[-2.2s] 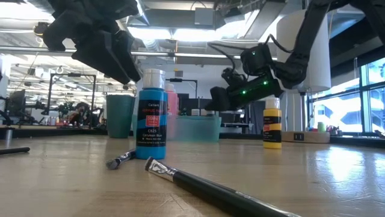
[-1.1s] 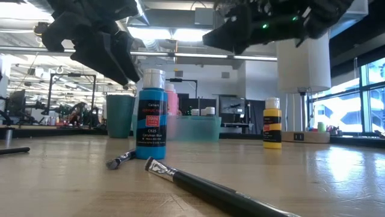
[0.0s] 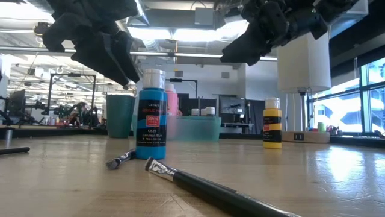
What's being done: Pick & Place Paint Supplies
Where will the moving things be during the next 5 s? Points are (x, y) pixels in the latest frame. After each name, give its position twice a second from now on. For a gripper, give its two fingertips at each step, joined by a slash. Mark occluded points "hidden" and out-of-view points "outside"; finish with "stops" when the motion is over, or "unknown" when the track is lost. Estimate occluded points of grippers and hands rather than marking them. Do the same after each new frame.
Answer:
yellow paint bottle: (273, 124) (273, 124) (273, 124) (273, 124) (273, 124) (273, 124) (273, 124) (272, 124) (272, 123) (271, 123) (253, 105)
robot's right gripper: (223, 52)/(220, 59) (230, 45)/(226, 55) (271, 68)/(266, 81) (275, 81)/(271, 92) (275, 86)/(272, 96) (273, 99)/(270, 107) (269, 102)/(268, 108) (266, 108)/(266, 112) (265, 113)/(265, 115) (264, 113)/(265, 114) (249, 96)/(250, 98)

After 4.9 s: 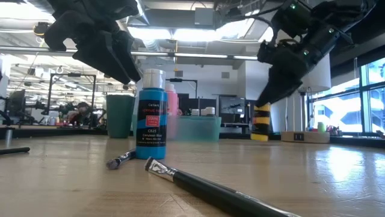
yellow paint bottle: (262, 116) (228, 75) (223, 73) (215, 85) (213, 102) (214, 108) (214, 113) (213, 117) (213, 121) stops
robot's left gripper: (139, 78)/(130, 80) (142, 76)/(132, 79) (143, 76)/(134, 78) (146, 77)/(138, 80) stops
robot's right gripper: (256, 106)/(257, 108) (226, 64)/(228, 67) (221, 58)/(224, 62) (207, 74)/(211, 77) (203, 90)/(209, 91) (209, 102)/(215, 104) (208, 103)/(213, 105) (209, 103)/(215, 104) (209, 103)/(215, 104) (208, 115)/(214, 116) (207, 115)/(216, 116)

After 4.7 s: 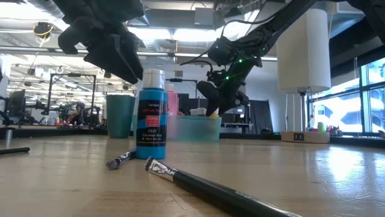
robot's left gripper: (145, 78)/(137, 81) (145, 78)/(137, 81) (144, 79)/(136, 82) (144, 79)/(134, 81) (142, 80)/(132, 82) (138, 83)/(127, 84) (124, 87)/(104, 81) (99, 96)/(93, 81) (121, 44)/(118, 3) (116, 45)/(111, 8) (99, 87)/(84, 77)
robot's right gripper: (207, 115)/(214, 116) (207, 115)/(216, 116) (205, 114)/(213, 114) (208, 107)/(216, 107) (217, 72)/(221, 81) (279, 52)/(278, 71) (249, 37)/(242, 53) (239, 35)/(232, 50) (239, 36)/(225, 44) (234, 32)/(220, 39) outside

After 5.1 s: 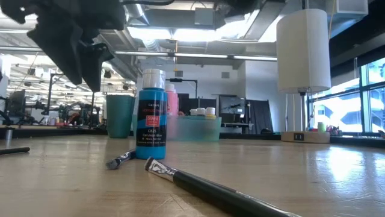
robot's left gripper: (98, 89)/(81, 82) (107, 62)/(94, 61) (107, 17)/(98, 10) (118, 9)/outside outside outside (151, 3)/(97, 8) (151, 78)/(72, 86) (167, 72)/(100, 73) (176, 58)/(110, 65) (181, 117)/(118, 132)

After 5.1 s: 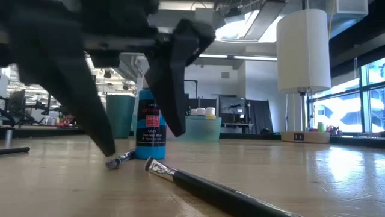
blue paint bottle: (152, 116) (152, 116) (152, 116) (152, 116) (152, 116) (152, 116) (151, 116) (145, 116) (141, 116) stops
thick black flat brush: (220, 194) (220, 194) (220, 194) (220, 194) (220, 195) (220, 195) (219, 195) (215, 195) (213, 195) (212, 195) (203, 195)
small round-tipped brush: (127, 157) (127, 157) (127, 157) (127, 157) (127, 157) (127, 157) (125, 157) (119, 156) (115, 156) stops
robot's left gripper: (179, 122)/(121, 135) (173, 143)/(118, 164) (168, 142)/(109, 166) (148, 152)/(95, 169) (158, 150)/(109, 167) (178, 141)/(135, 161) (161, 155)/(118, 169) (139, 163)/(93, 175) (140, 163)/(91, 176) (139, 164)/(85, 175) (122, 168)/(59, 179)

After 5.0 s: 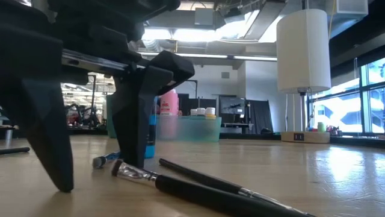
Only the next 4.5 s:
thick black flat brush: (203, 195) (198, 196) (193, 196) (191, 196) (190, 197) (186, 200) (185, 191) (185, 146) (153, 44) hidden
thin black pointed brush: (234, 190) (234, 190) (234, 190) (234, 190) (234, 191) (231, 191) (222, 190) (218, 190) stops
robot's left gripper: (122, 168)/(59, 179) (116, 170)/(50, 180) (97, 174)/(44, 182) (90, 193)/(43, 203) (92, 192)/(50, 201) (76, 195)/(74, 196) (83, 173)/(82, 173) (97, 124)/(97, 124) (86, 49)/(86, 49) outside

